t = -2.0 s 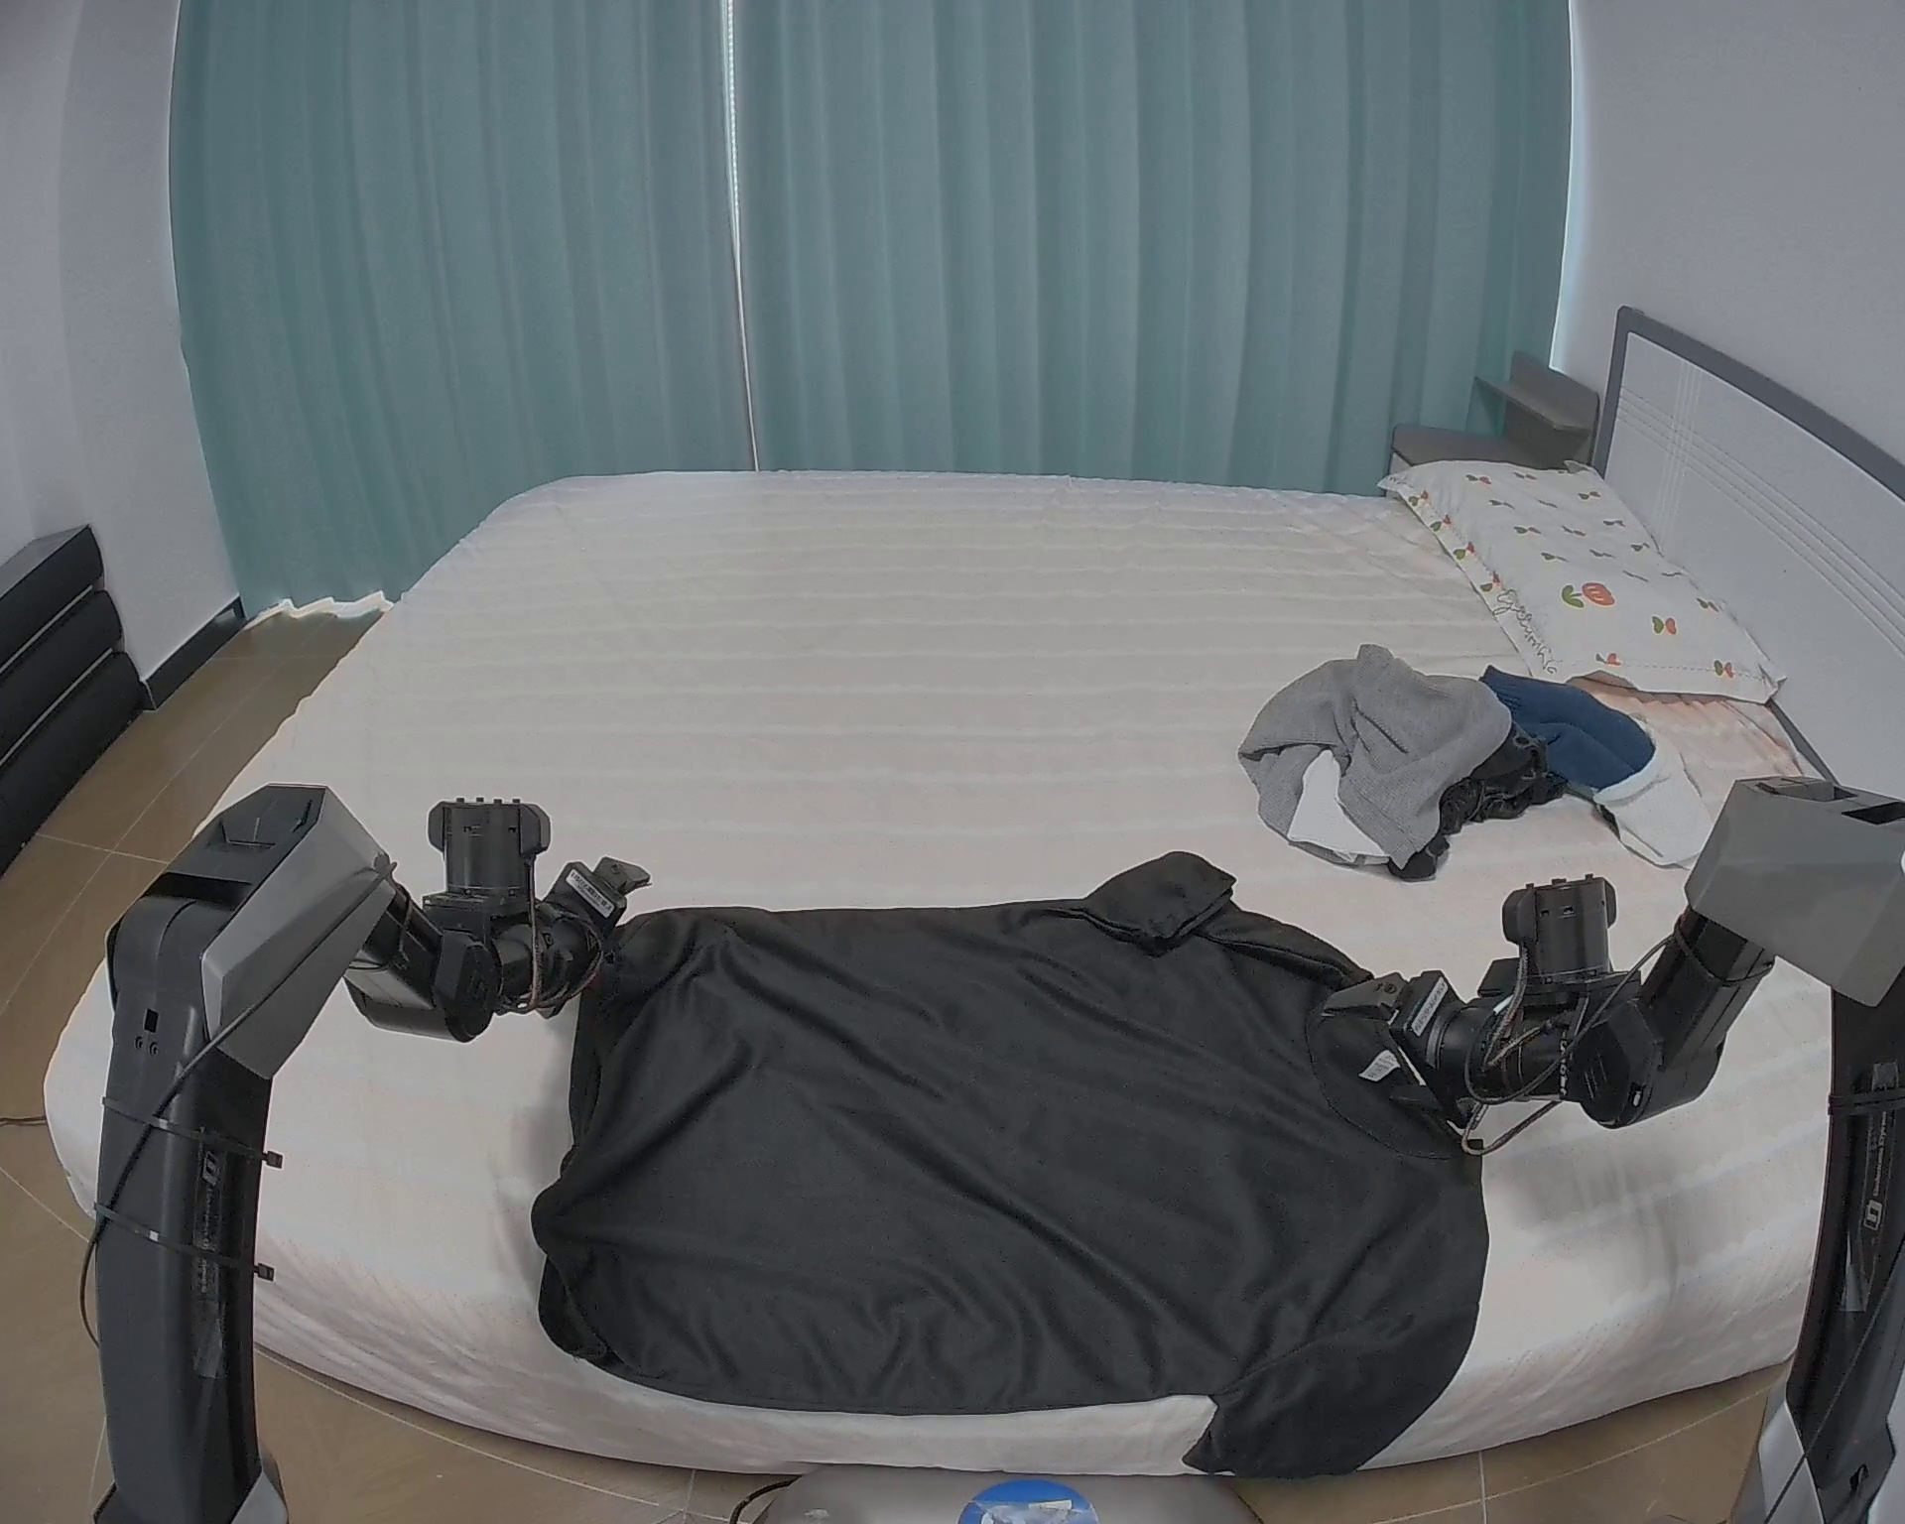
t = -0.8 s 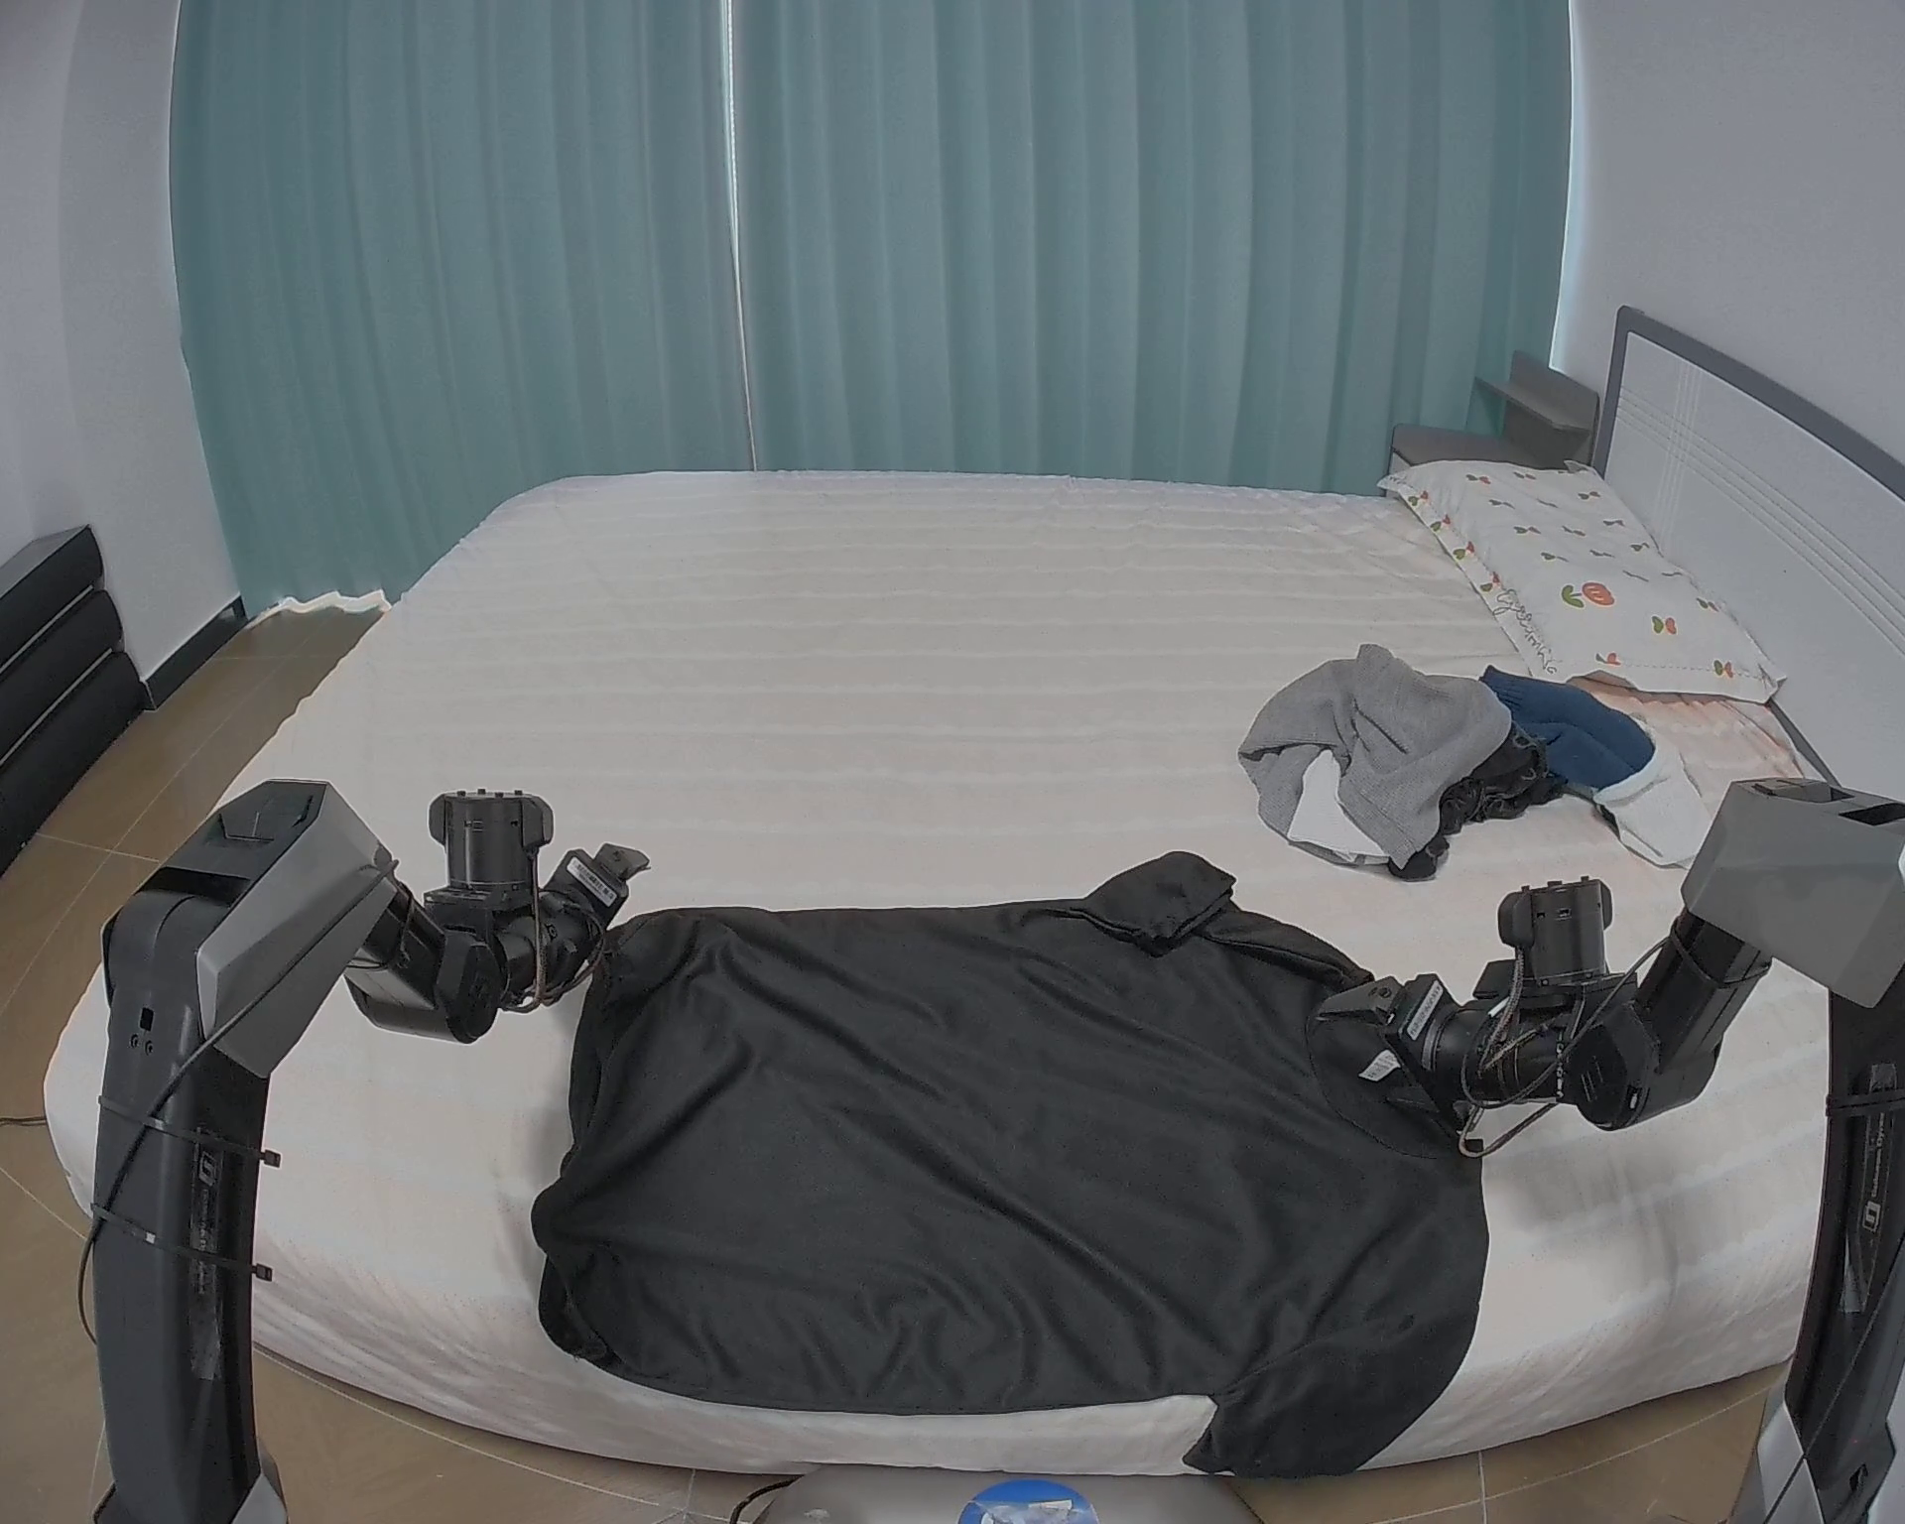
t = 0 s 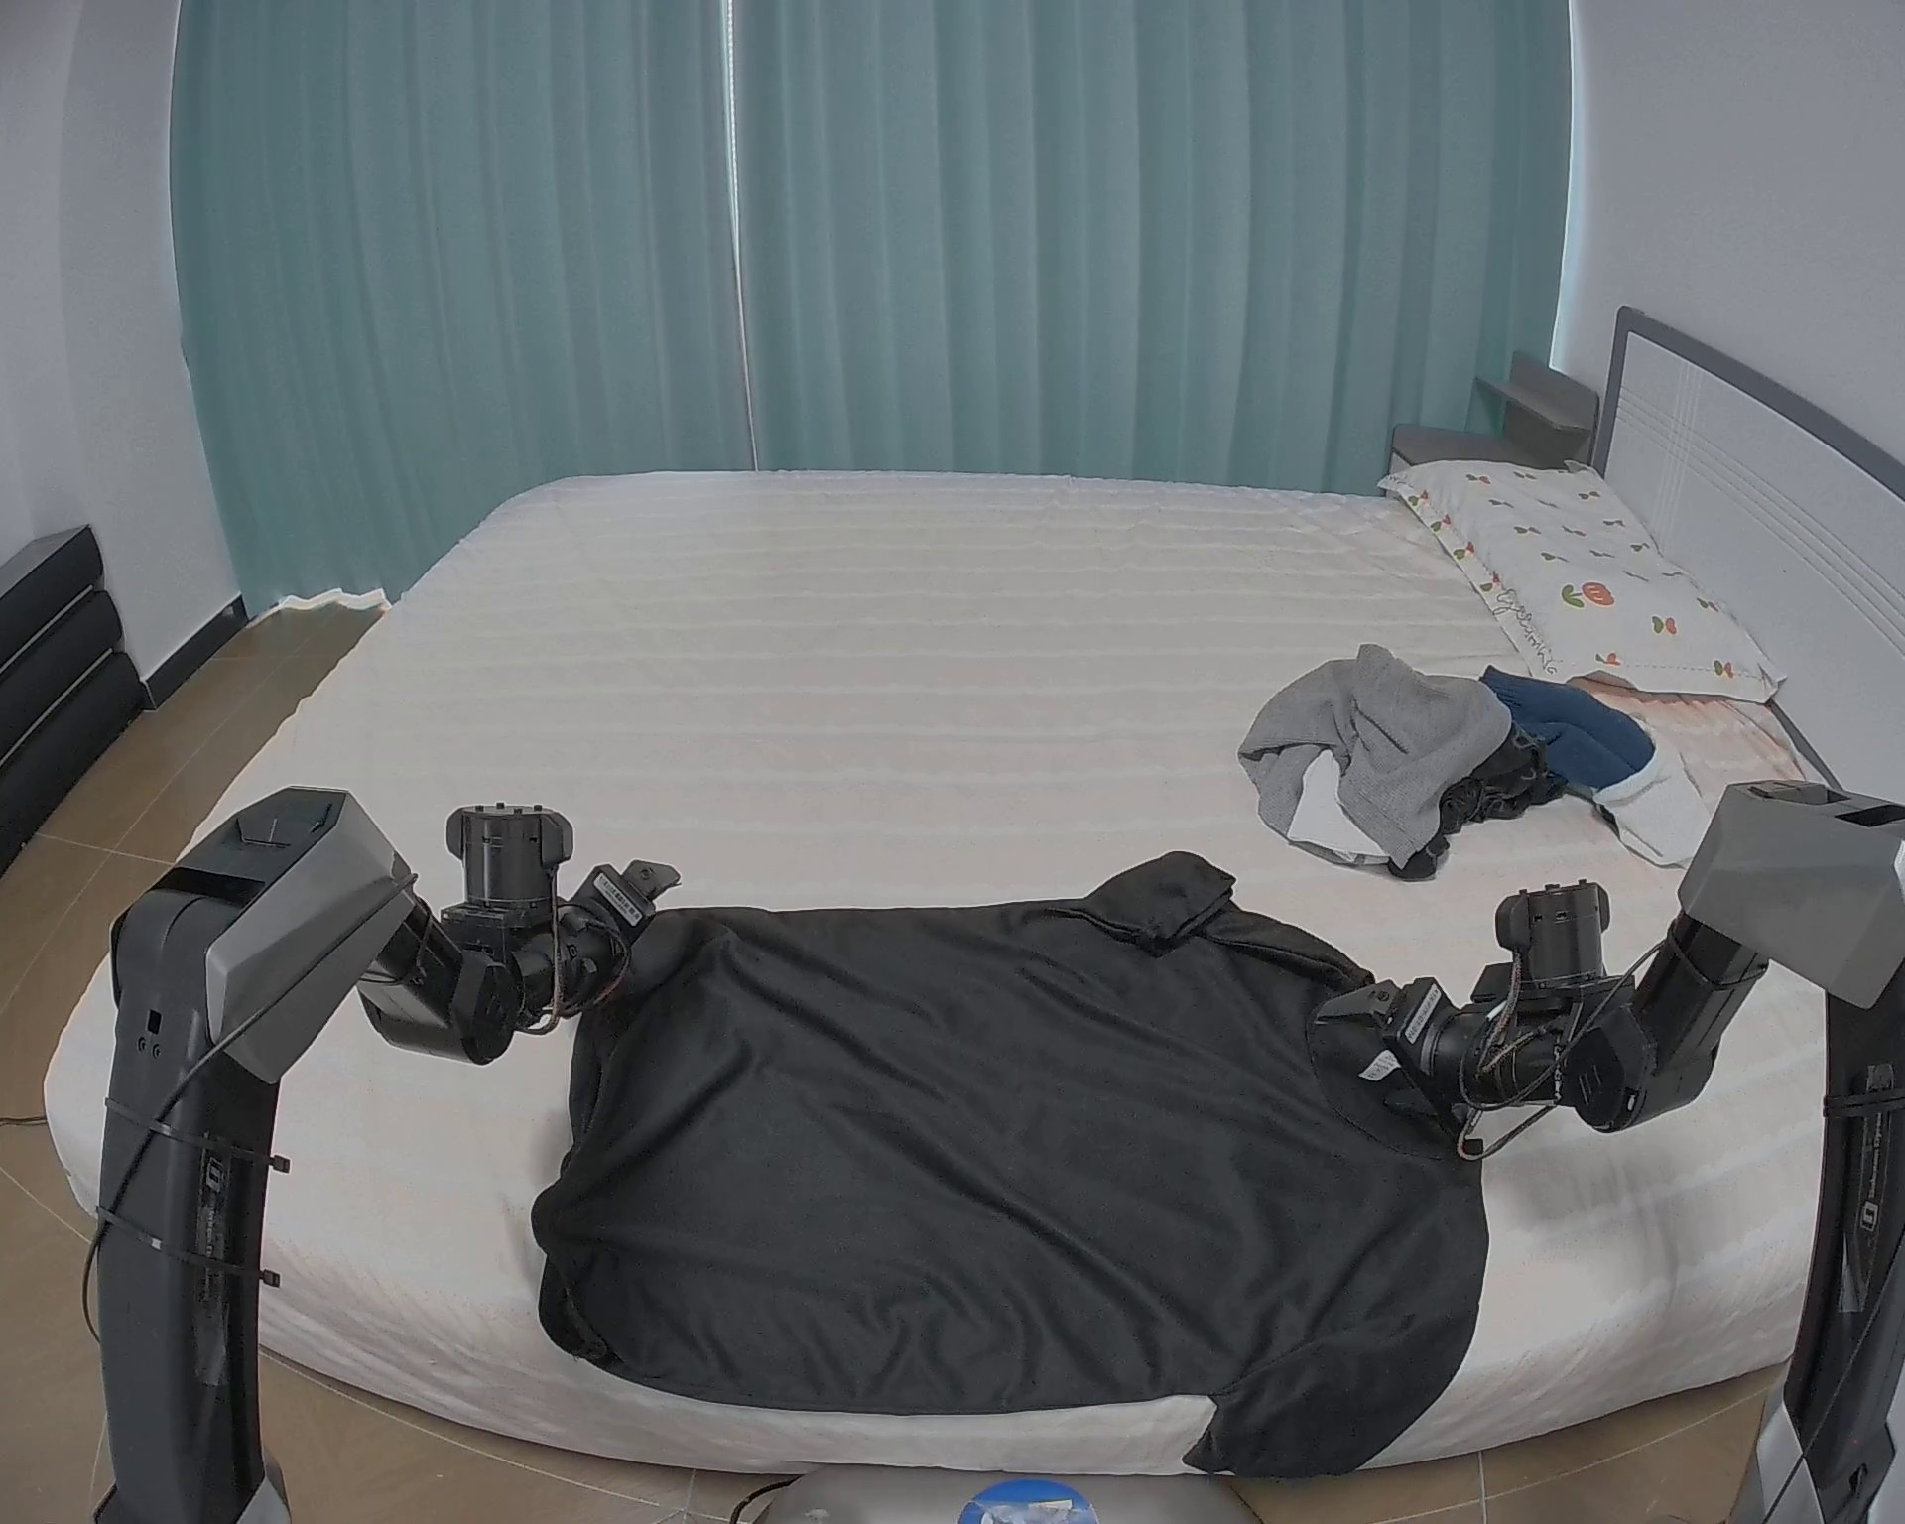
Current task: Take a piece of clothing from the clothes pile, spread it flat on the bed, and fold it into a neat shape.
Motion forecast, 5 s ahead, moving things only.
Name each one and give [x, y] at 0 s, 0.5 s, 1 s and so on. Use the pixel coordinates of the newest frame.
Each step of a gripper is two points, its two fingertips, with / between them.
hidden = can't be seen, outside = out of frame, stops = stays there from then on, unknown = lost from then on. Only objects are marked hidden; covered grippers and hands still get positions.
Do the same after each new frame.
robot's left gripper: [603, 965]/[670, 881] [613, 979]/[683, 900] [624, 931]/[628, 926] [545, 835]/[548, 830] [546, 842]/[550, 837] [523, 934]/[581, 850] [513, 1003]/[574, 910] [553, 1040]/[613, 943] [559, 1067]/[617, 968] stops
robot's right gripper: [1327, 1004]/[1392, 1085] [1326, 1003]/[1391, 1084] [1324, 1002]/[1389, 1084] [1324, 1003]/[1389, 1084] [1323, 1002]/[1388, 1084] [1323, 991]/[1387, 1072] [1289, 900]/[1365, 974] [1235, 908]/[1340, 920] [1189, 924]/[1281, 927] [1251, 882]/[1256, 883] [1309, 872]/[1314, 874]

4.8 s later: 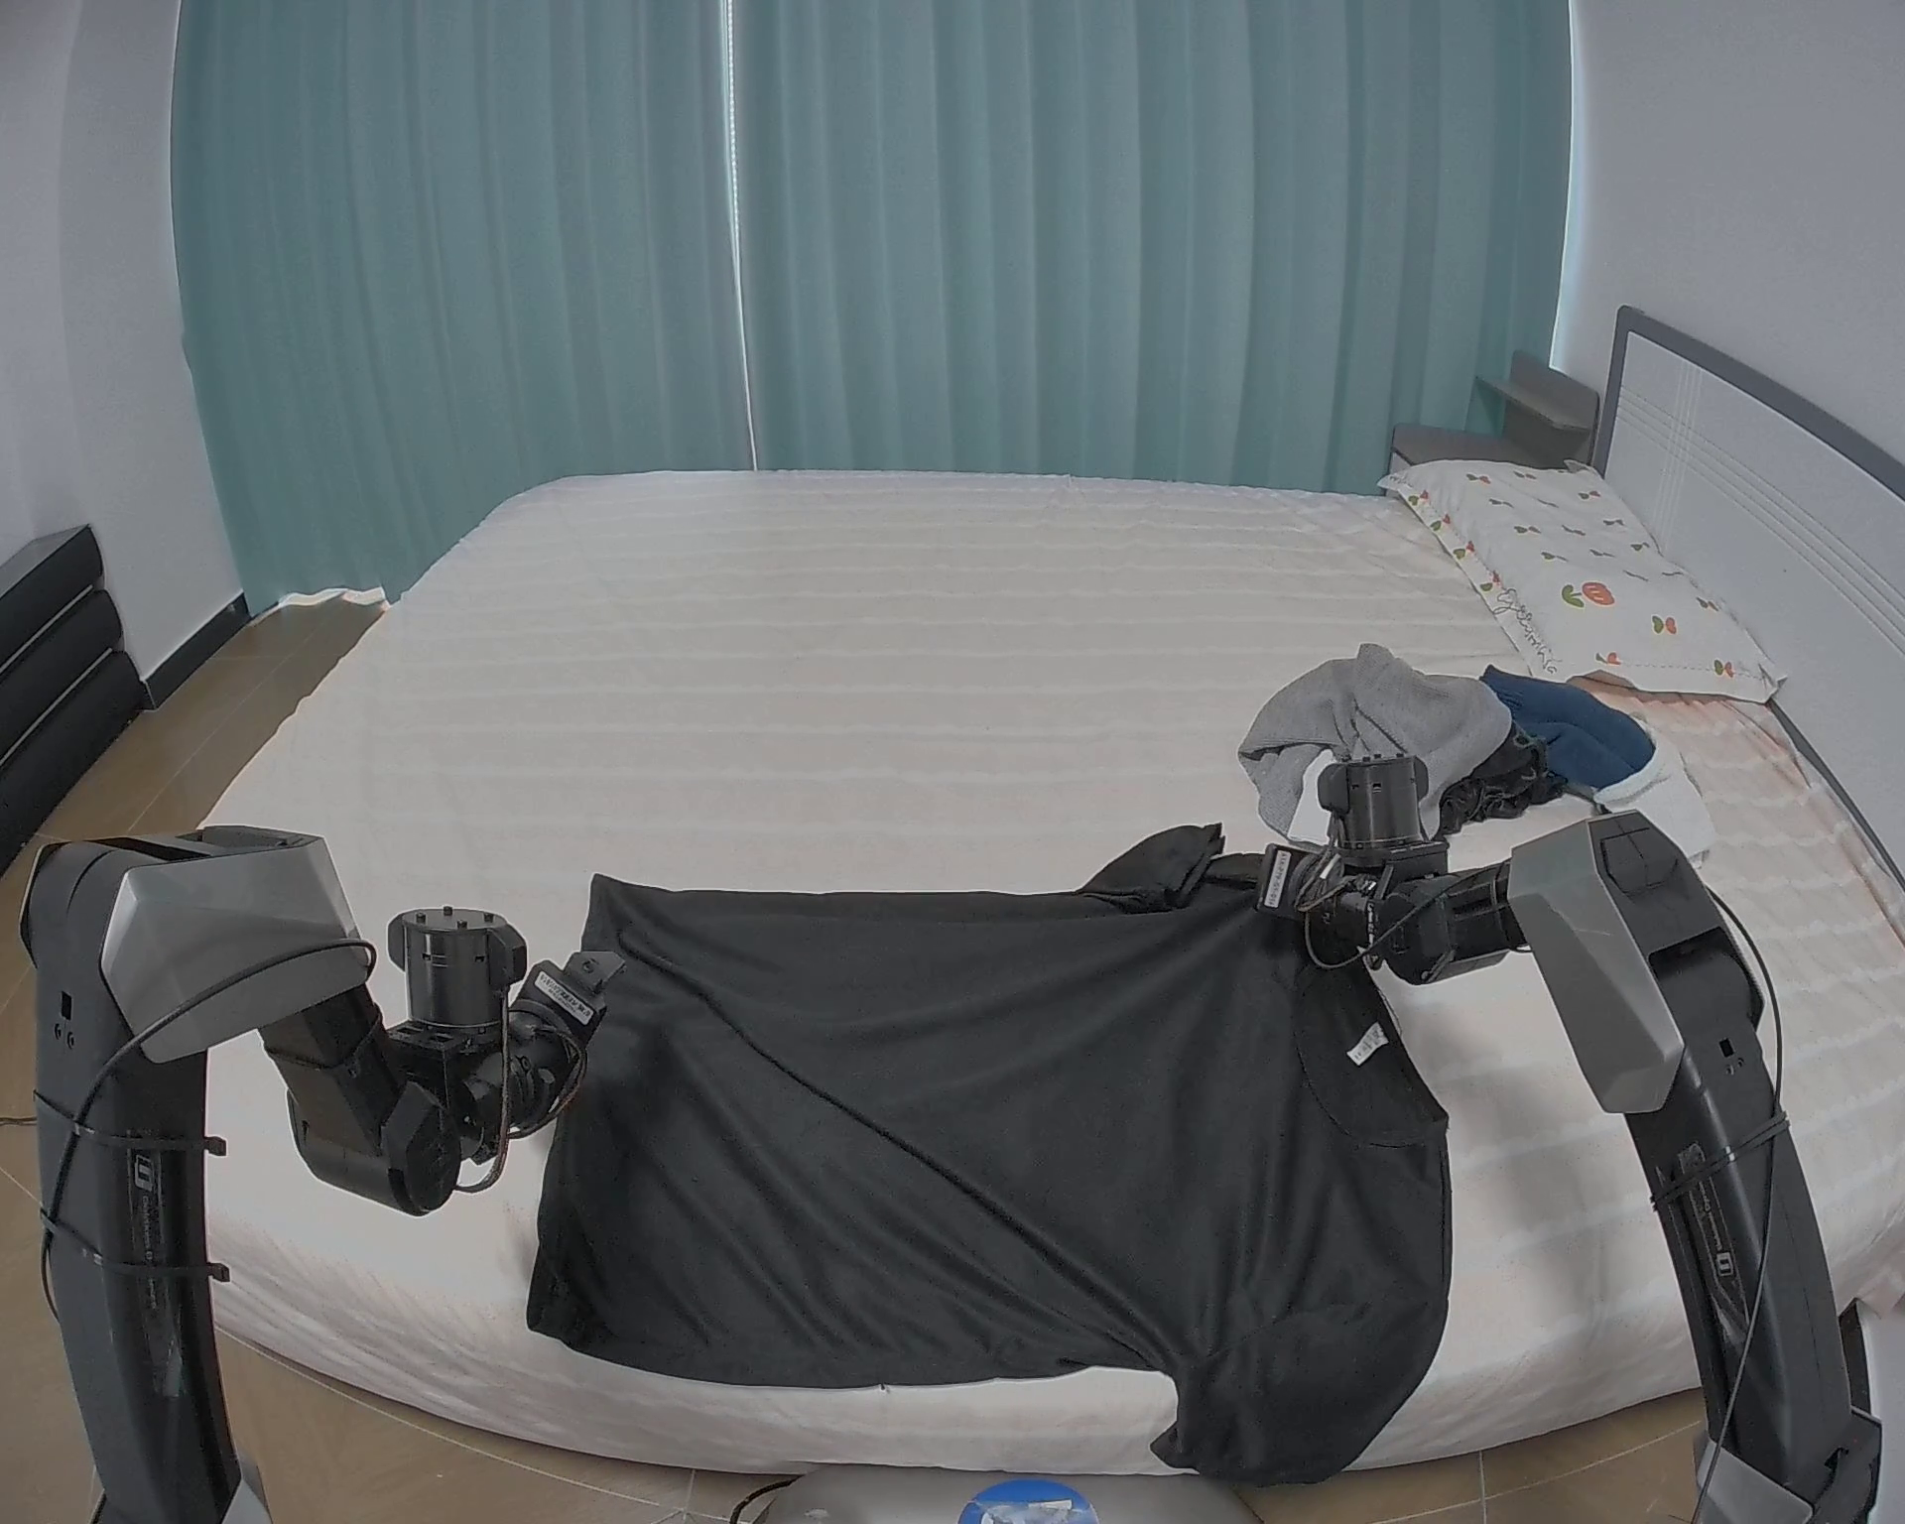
black T-shirt: [1018, 1137] [1033, 1131] [1051, 1125] [1051, 1125] [1051, 1125] [1051, 1110] [1051, 1087] [1051, 1065] [1048, 1051] stops
robot's left gripper: [559, 1066]/[617, 967] [560, 1068]/[618, 969] [560, 1068]/[618, 969] [557, 1068]/[614, 969] [560, 1089]/[623, 993] [557, 1221]/[628, 1122] [564, 1251]/[652, 1169] [572, 1229]/[668, 1160] [578, 1235]/[584, 1231] [552, 1244]/[557, 1240] [553, 1244]/[558, 1240]
robot's right gripper: [1292, 867]/[1298, 868] [1338, 868]/[1343, 870] [1360, 865]/[1365, 867] [1324, 840]/[1407, 893] [1382, 918]/[1464, 977] [1404, 1071]/[1471, 1137] [1417, 1103]/[1482, 1171] [1408, 1111]/[1473, 1178] [1407, 1115]/[1472, 1181] [1400, 1118]/[1467, 1182] [1365, 1113]/[1432, 1160]

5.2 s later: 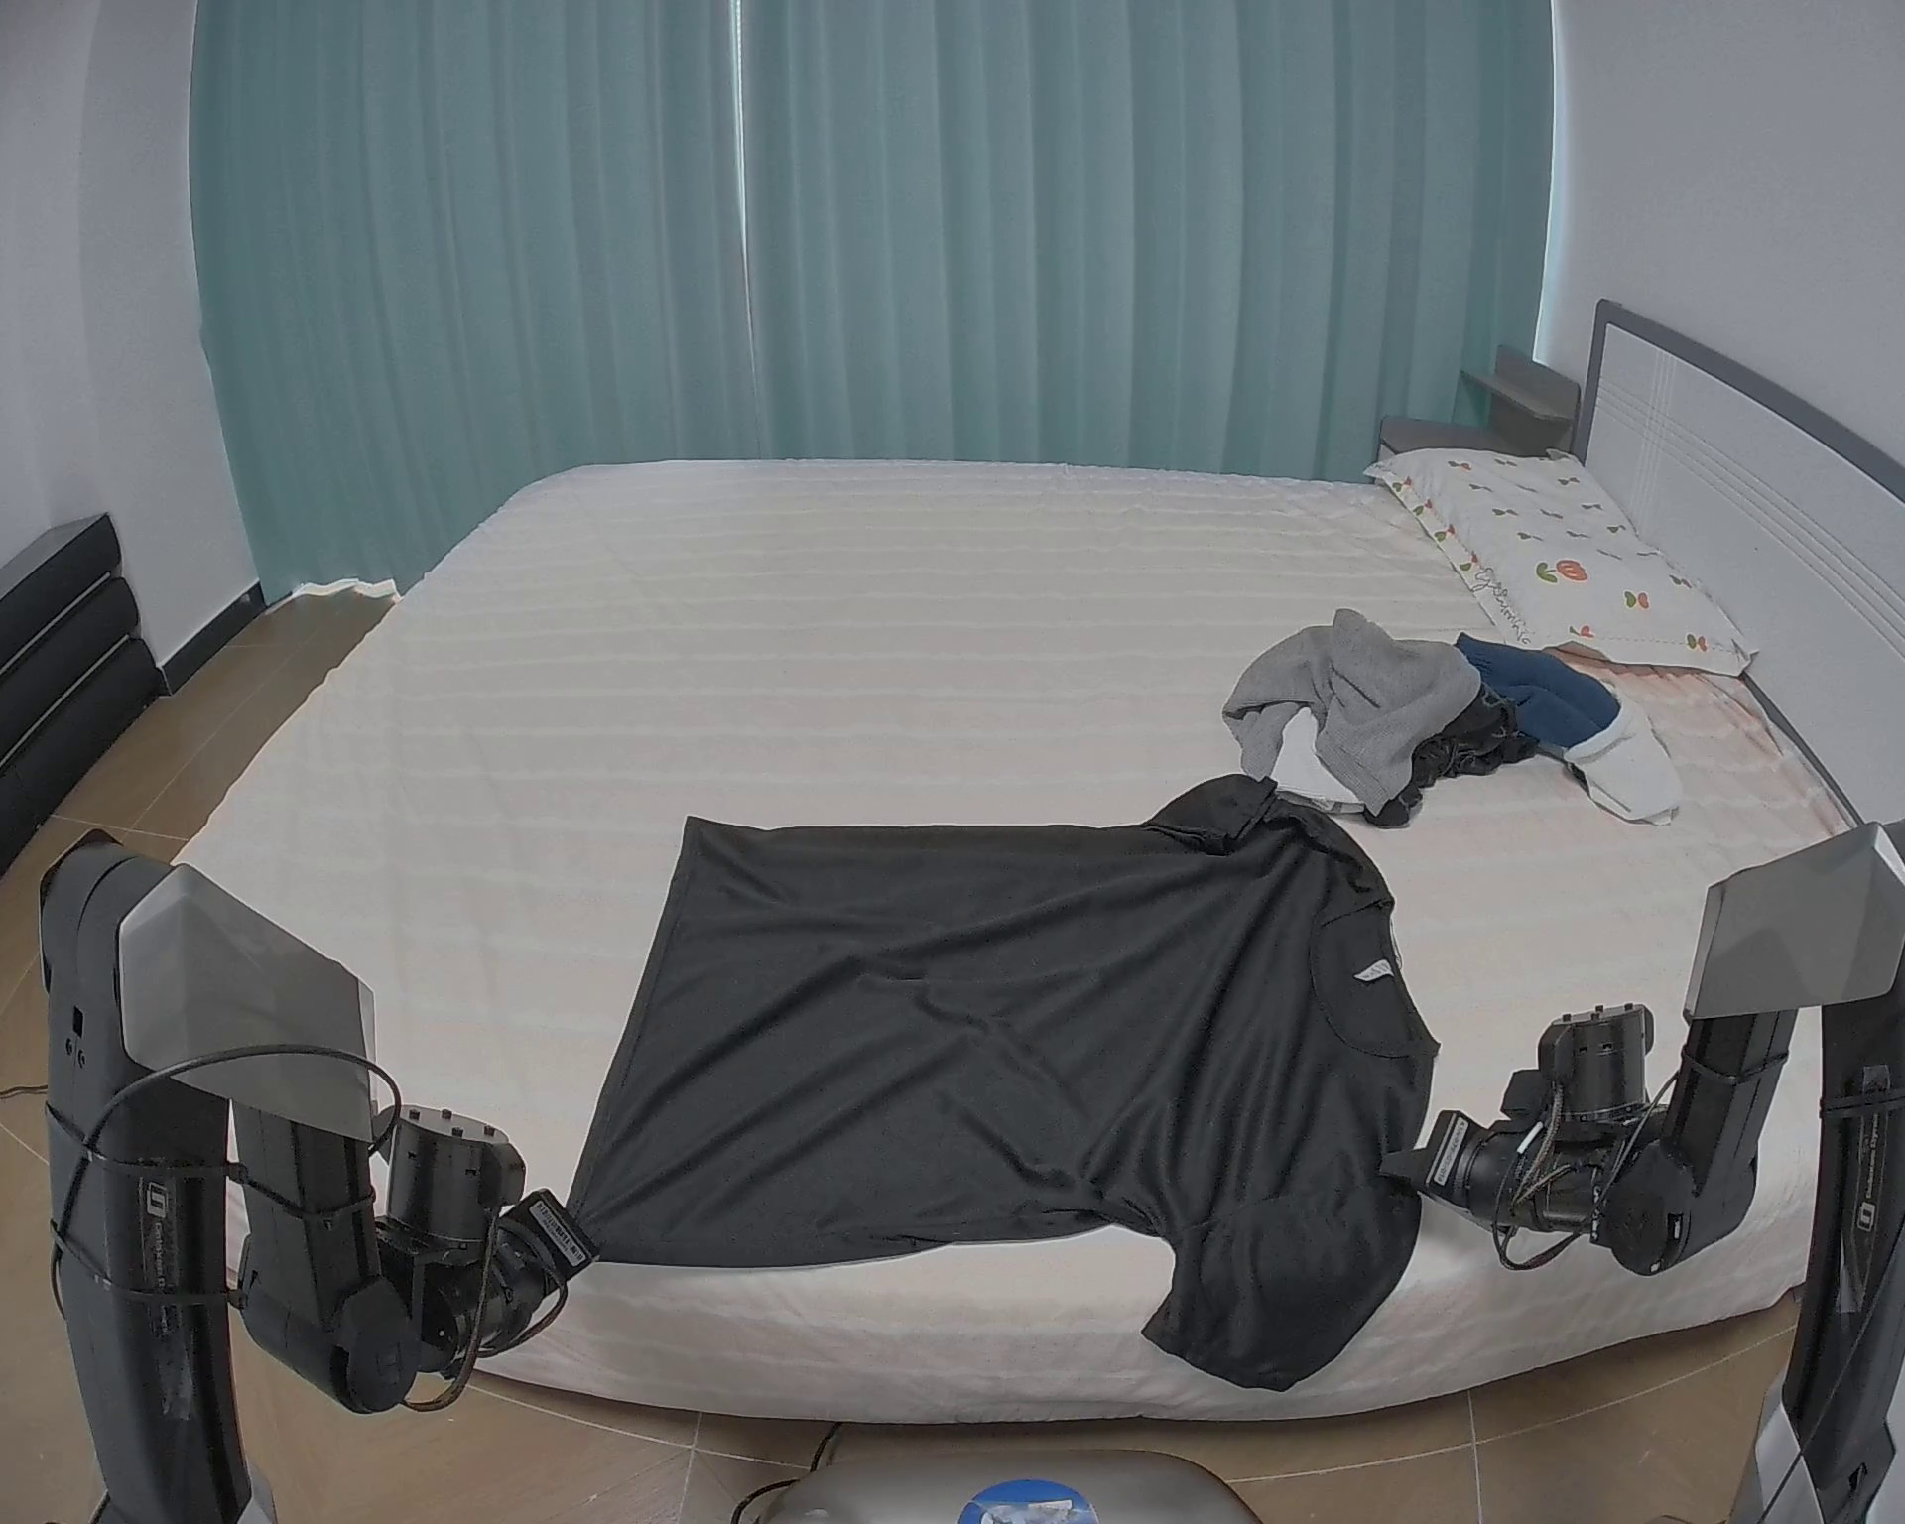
black T-shirt: [1042, 1051] [1048, 1053] [1051, 1060] [1051, 1064] [1051, 1066] [1051, 1079] [1053, 1143] [1059, 1165] [1086, 1174] stops
robot's left gripper: [553, 1244]/[558, 1240] [550, 1251]/[556, 1247] [542, 1277]/[548, 1273] [547, 1279]/[553, 1275] [497, 1284]/[597, 1220] [496, 1222]/[582, 1140] [495, 1220]/[582, 1138] [500, 1229]/[585, 1147] [514, 1244]/[600, 1164] [528, 1258]/[613, 1177] [534, 1254]/[617, 1170]
robot's right gripper: [1389, 1149]/[1404, 1158] [1452, 1158]/[1456, 1160] [1494, 1170]/[1498, 1172] [1491, 1182]/[1495, 1184] [1451, 1127]/[1520, 1174] [1437, 1094]/[1497, 1153] [1428, 1103]/[1489, 1160] [1427, 1105]/[1488, 1162] [1393, 1027]/[1458, 1090] [1295, 875]/[1365, 955] [1232, 854]/[1306, 931]

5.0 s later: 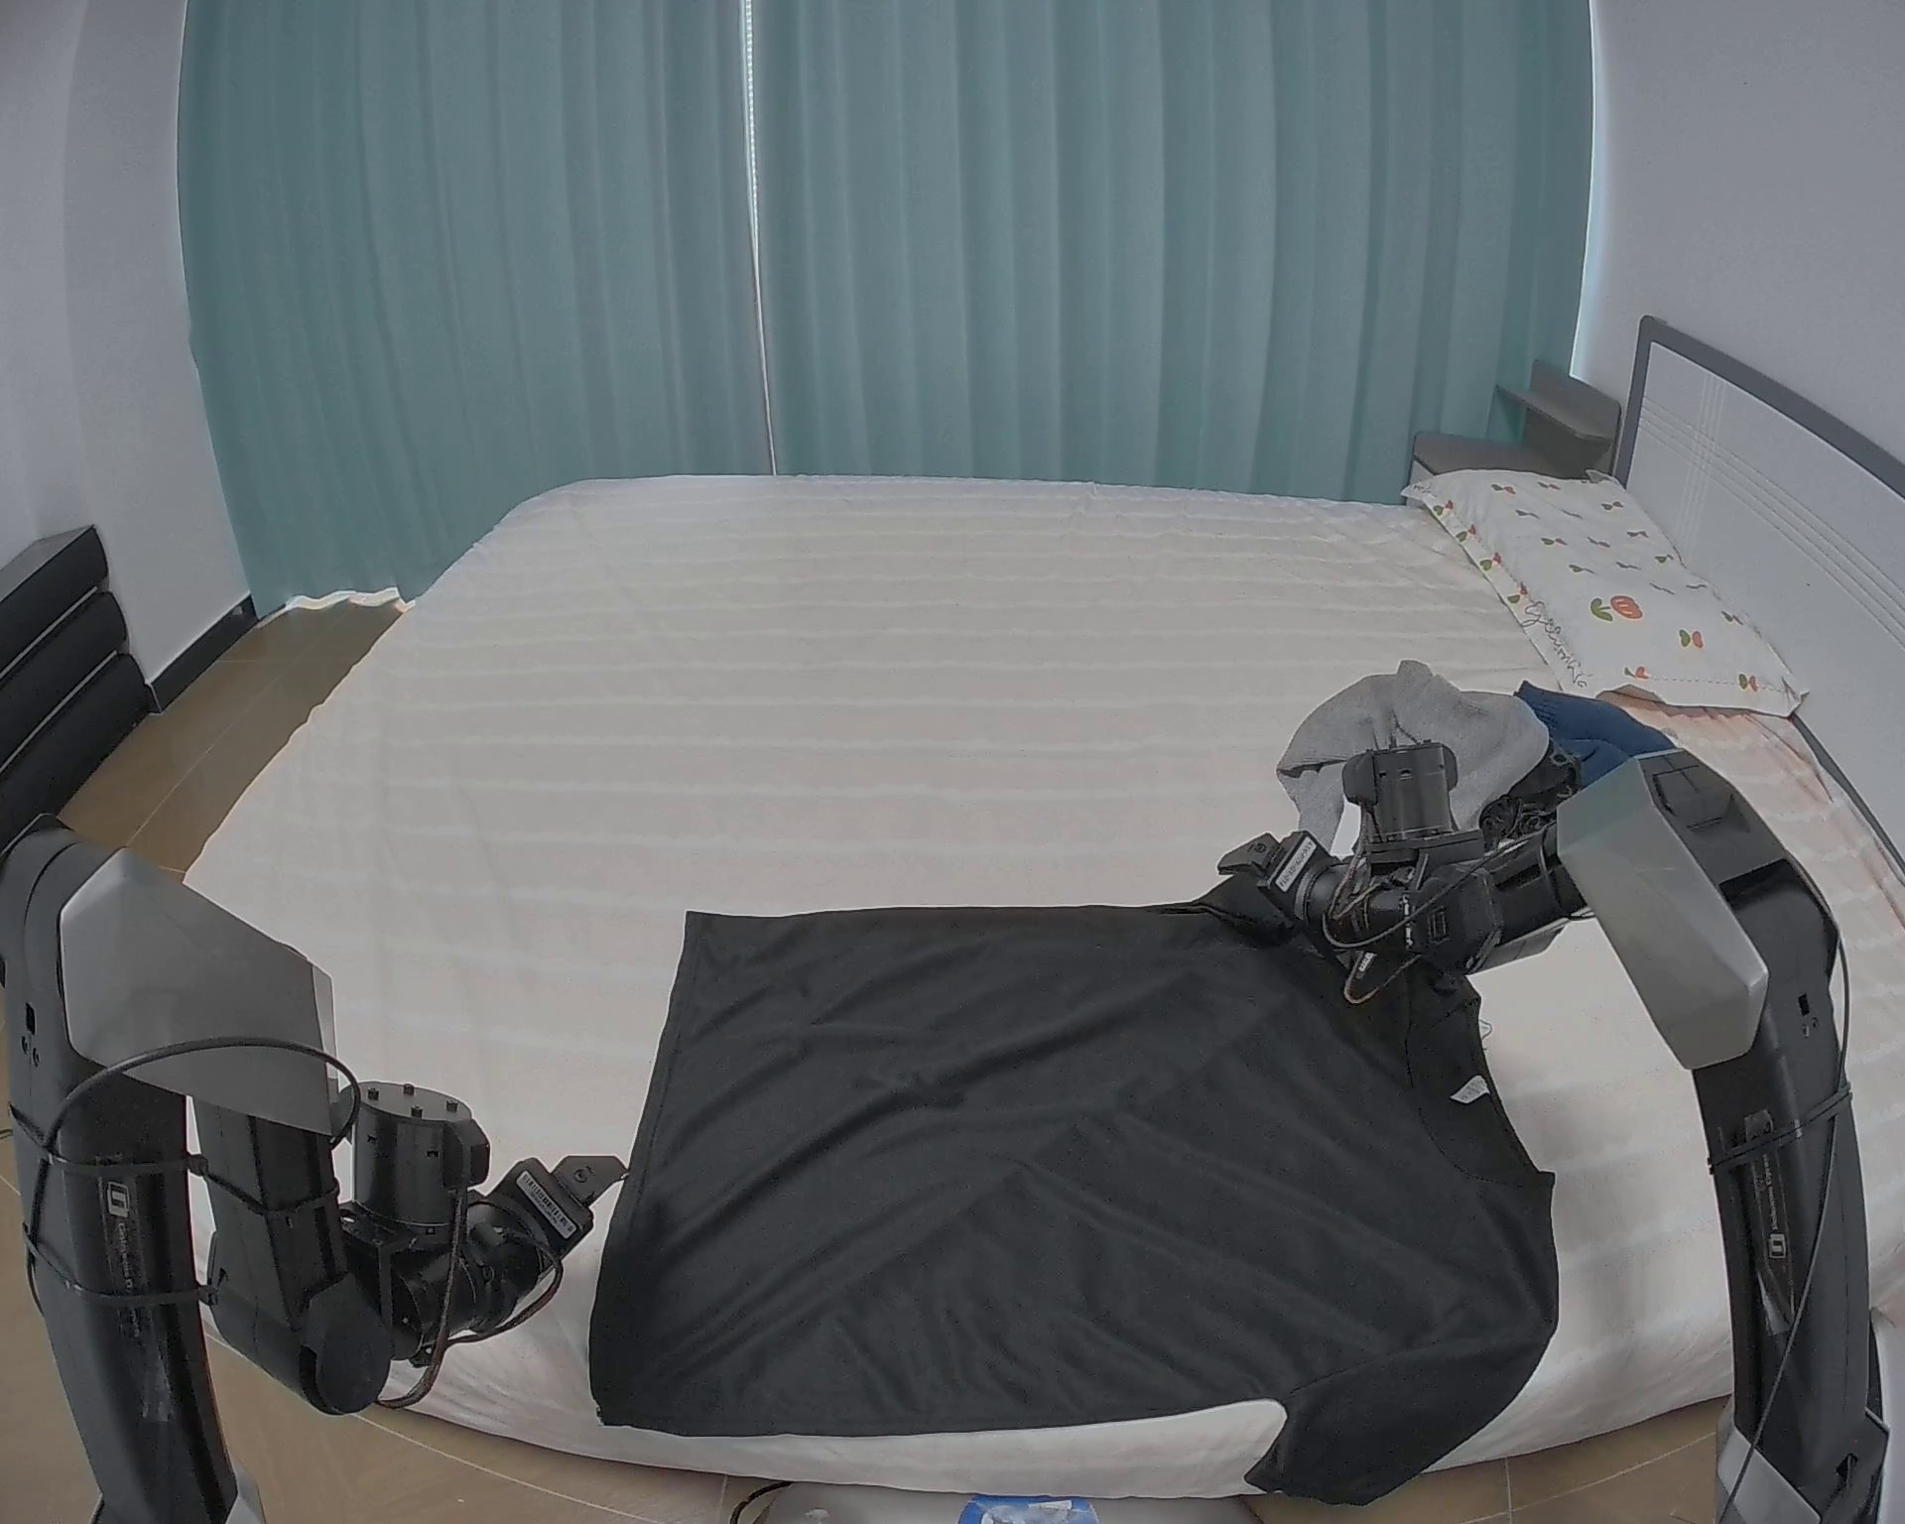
robot's left gripper: [534, 1254]/[617, 1170] [536, 1254]/[618, 1170] [537, 1255]/[619, 1172] [539, 1257]/[621, 1174] [538, 1258]/[621, 1175] [538, 1258]/[621, 1175] [540, 1260]/[623, 1178] [540, 1260]/[623, 1178] [540, 1259]/[624, 1177] [541, 1256]/[623, 1173] [569, 1137]/[645, 1046]
robot's right gripper: [1232, 854]/[1306, 931] [1234, 862]/[1282, 909] [1236, 778]/[1240, 782] [1167, 796]/[1228, 837] [1232, 792]/[1313, 851] [1329, 851]/[1405, 913] [1355, 904]/[1431, 967] [1339, 895]/[1411, 961] [1392, 894]/[1395, 898] [1420, 892]/[1429, 906] [1404, 830]/[1456, 916]

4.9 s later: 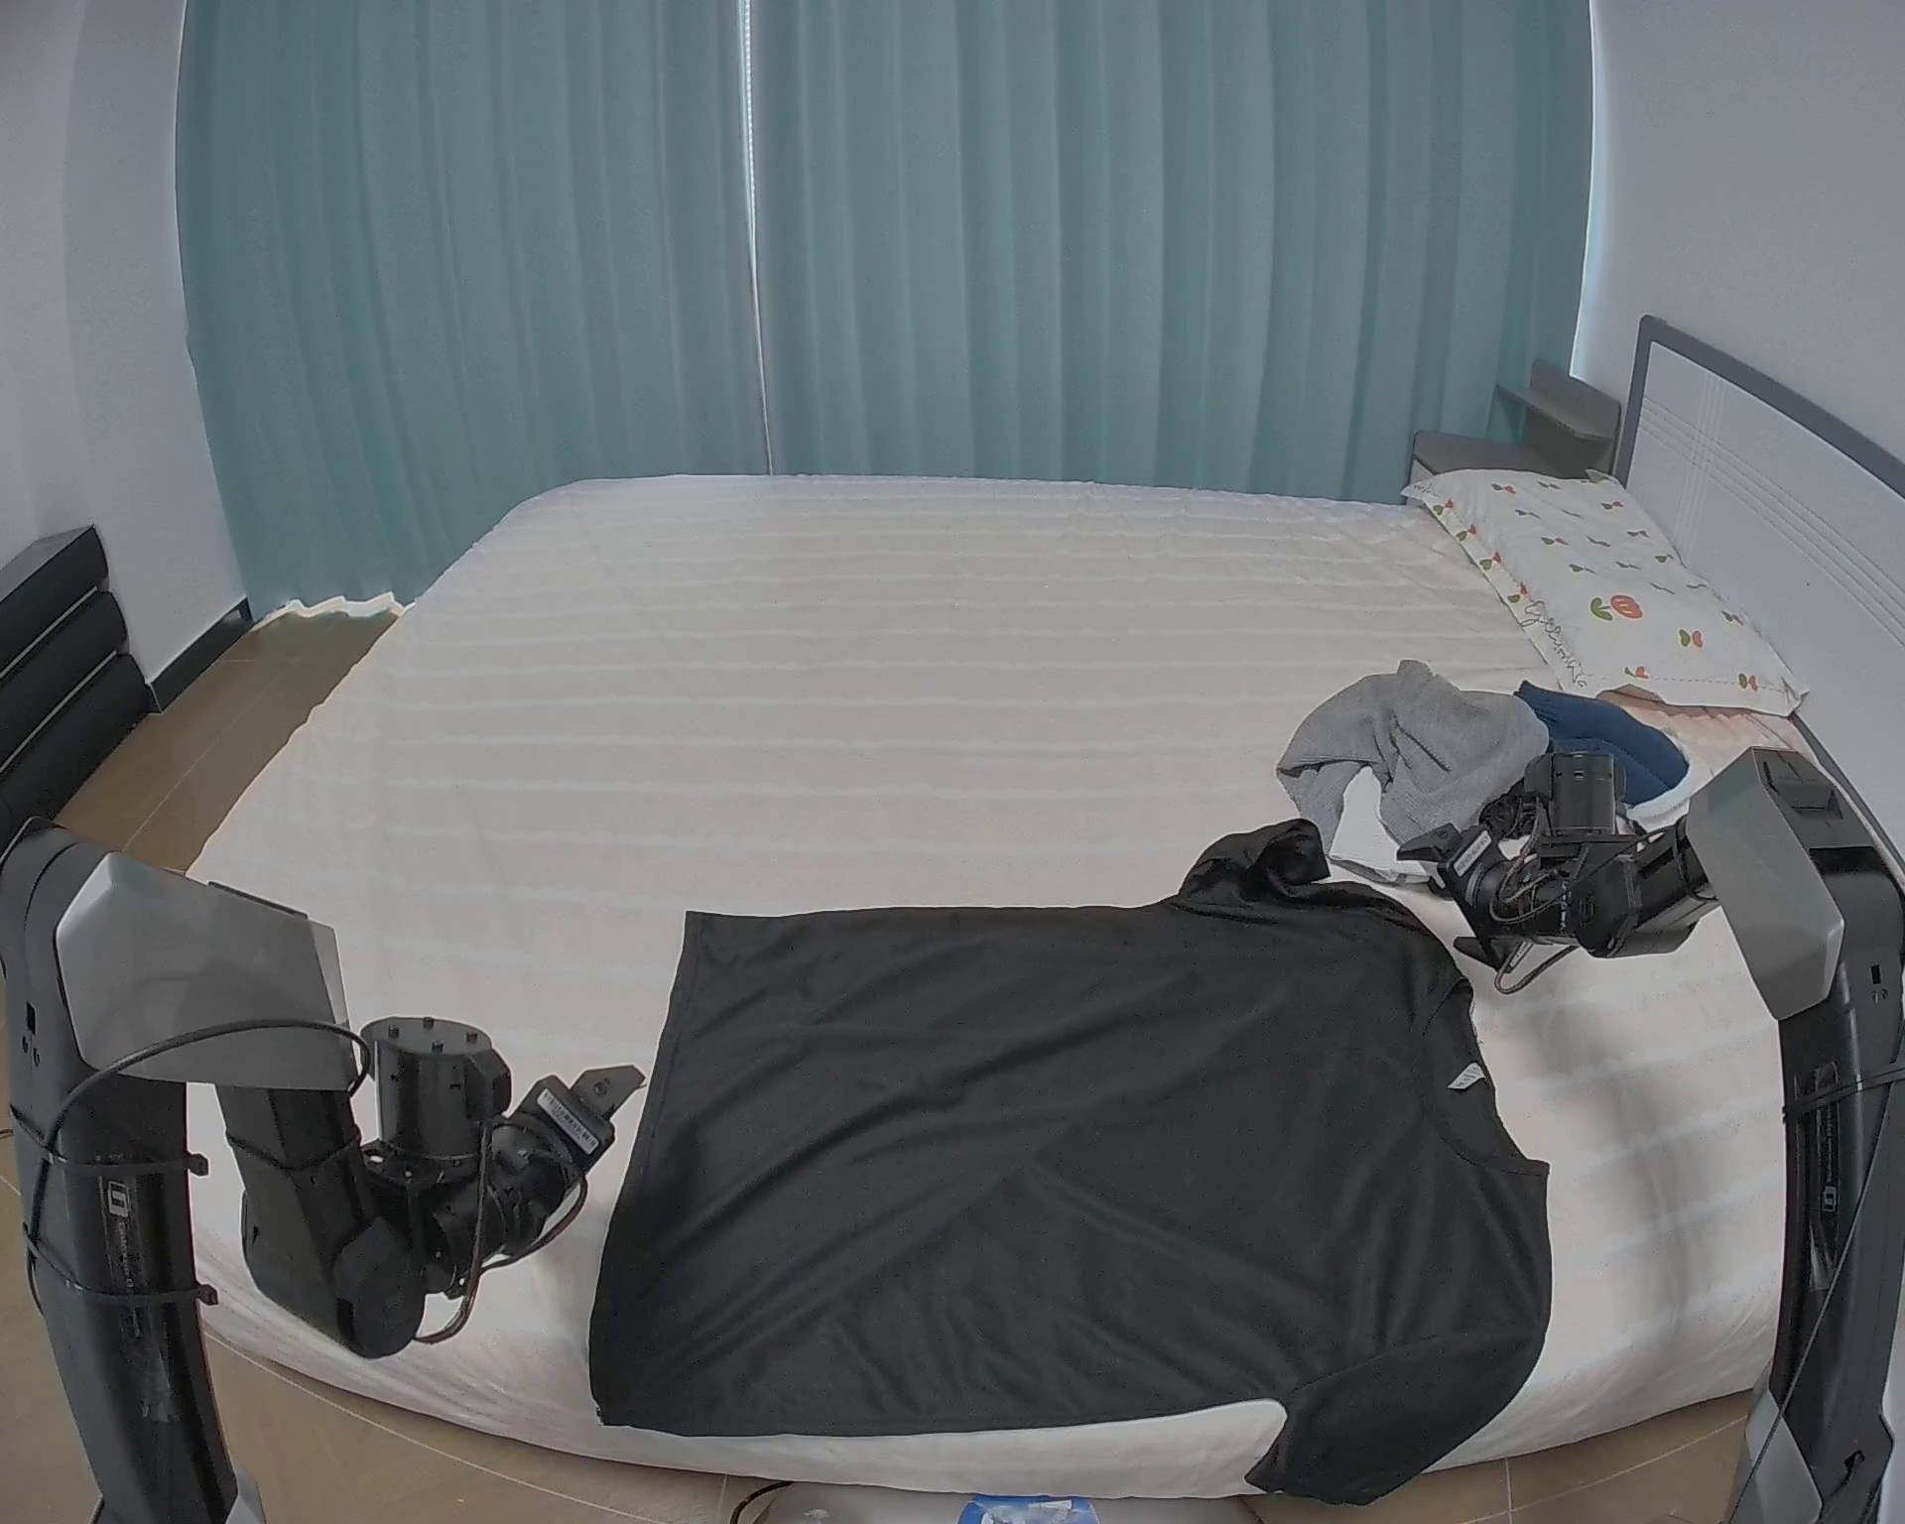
robot's left gripper: [559, 1172]/[635, 1083] [606, 983]/[678, 886] [626, 945]/[690, 853] [617, 964]/[681, 874] [613, 966]/[675, 876] [612, 967]/[674, 877] [612, 967]/[674, 877] [612, 972]/[673, 881] [609, 1001]/[663, 900] [610, 1000]/[663, 898] [610, 1016]/[666, 914]
robot's right gripper: [1406, 845]/[1459, 932] [1355, 820]/[1414, 901] [1342, 812]/[1390, 900] [1320, 812]/[1369, 899] [1343, 853]/[1354, 871] [1383, 848]/[1386, 853] [1398, 861]/[1401, 866] [1385, 820]/[1432, 907] [1411, 826]/[1466, 907] [1422, 824]/[1479, 906] [1461, 902]/[1519, 988]

